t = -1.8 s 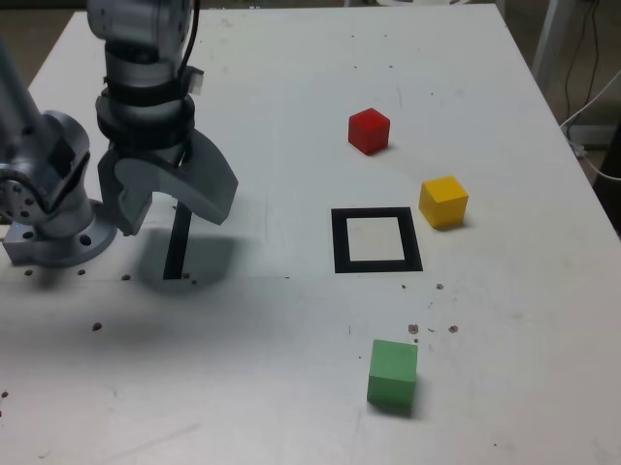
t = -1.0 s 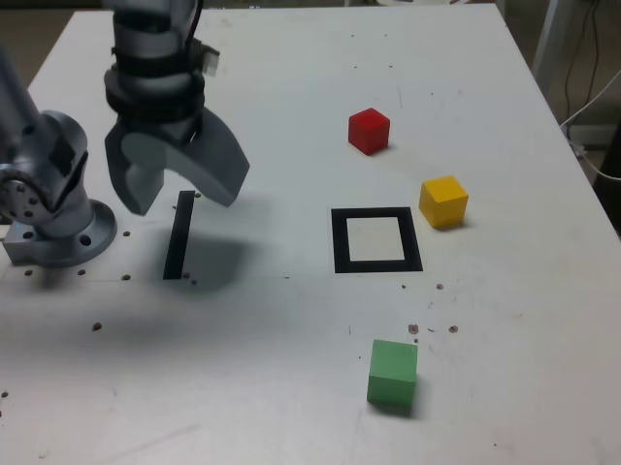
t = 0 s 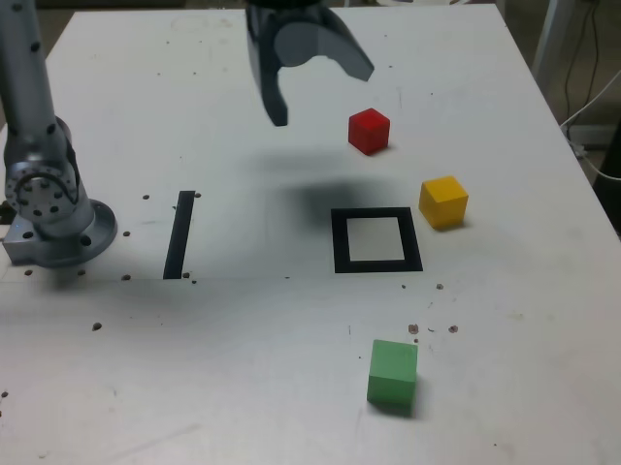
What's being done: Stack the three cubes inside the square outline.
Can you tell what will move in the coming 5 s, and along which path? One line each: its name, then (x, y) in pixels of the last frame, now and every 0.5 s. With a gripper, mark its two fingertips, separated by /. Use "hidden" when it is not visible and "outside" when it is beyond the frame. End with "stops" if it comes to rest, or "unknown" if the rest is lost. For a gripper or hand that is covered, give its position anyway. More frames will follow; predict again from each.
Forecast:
red cube: (369, 131) (369, 131) (369, 131) (369, 131) (369, 131) (370, 129) (371, 126) (372, 131) (367, 167) (363, 203) (370, 220)
gripper: (363, 106)/(281, 115) (394, 95)/(328, 107) (399, 108)/(342, 118) (390, 131)/(337, 138) (378, 139)/(342, 145) (388, 134)/(358, 140) (370, 137)/(359, 140) (372, 132)/(359, 134) (351, 165)/(336, 165) (363, 210)/(346, 209) (377, 226)/(357, 225)

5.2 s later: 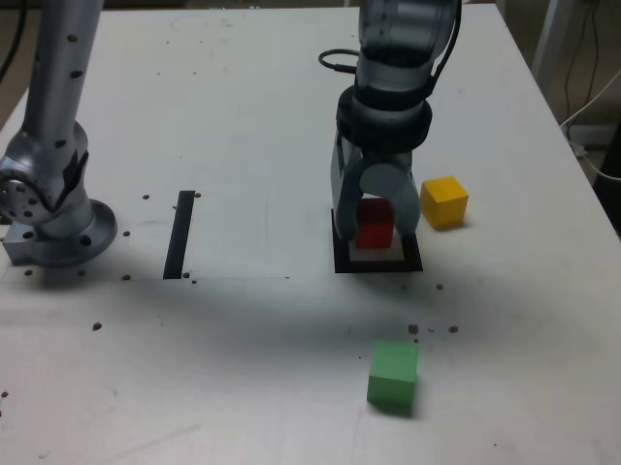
yellow cube: (443, 201) (443, 201) (443, 201) (443, 201) (443, 201) (443, 201) (443, 201) (443, 201) (444, 202) (422, 188) (370, 182)
gripper: (386, 228)/(359, 228) (429, 231)/(353, 227) (427, 229)/(346, 224) (444, 166)/(355, 165) (489, 163)/(402, 167) (492, 193)/(417, 195) (485, 206)/(422, 208) (469, 215)/(424, 216) (454, 213)/(428, 214) (432, 200)/(410, 200) (369, 196)/(346, 195)

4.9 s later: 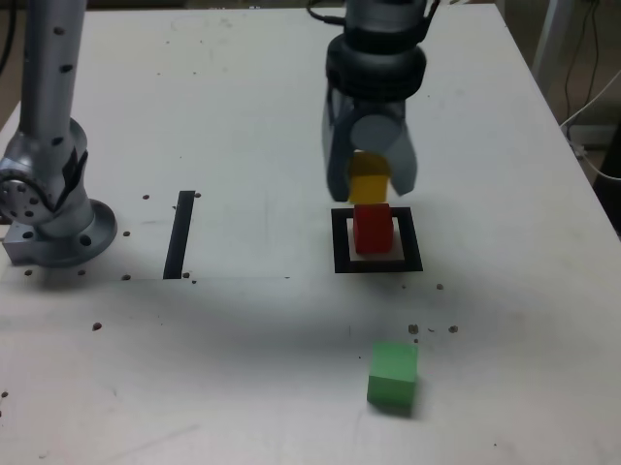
yellow cube: (369, 178) (374, 198) (376, 199) (376, 201) (376, 202) (376, 202) hidden hidden hidden hidden hidden
green cube: (392, 373) (392, 373) (392, 373) (392, 373) (392, 373) (392, 373) (392, 373) (392, 373) (392, 373) (387, 316) (382, 258)
gripper: (378, 189)/(355, 189) (381, 209)/(357, 209) (391, 210)/(361, 210) (433, 214)/(358, 213) (437, 212)/(351, 211) (436, 217)/(341, 217) (431, 303)/(328, 292) (428, 379)/(336, 360) (413, 380)/(355, 369) (408, 388)/(361, 379) (394, 344)/(358, 339)

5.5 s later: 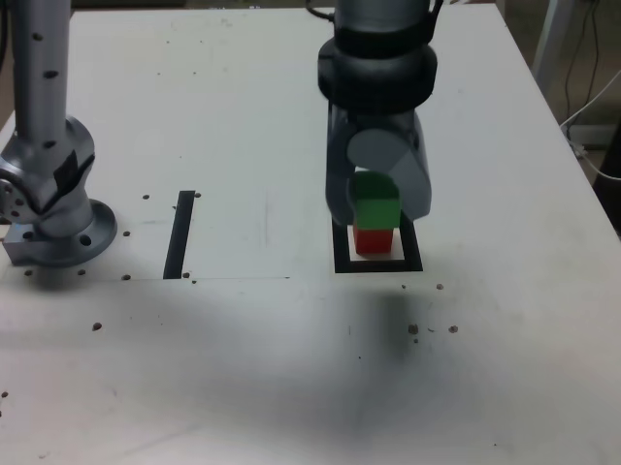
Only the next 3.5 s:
green cube: (376, 201) (378, 188) (380, 176) stops
gripper: (397, 215)/(362, 214) (402, 181)/(370, 181) (405, 188)/(367, 187) (401, 188)/(364, 186) (431, 185)/(360, 182) (440, 184)/(349, 179) (406, 151)/(309, 149) (280, 181)/(188, 169)

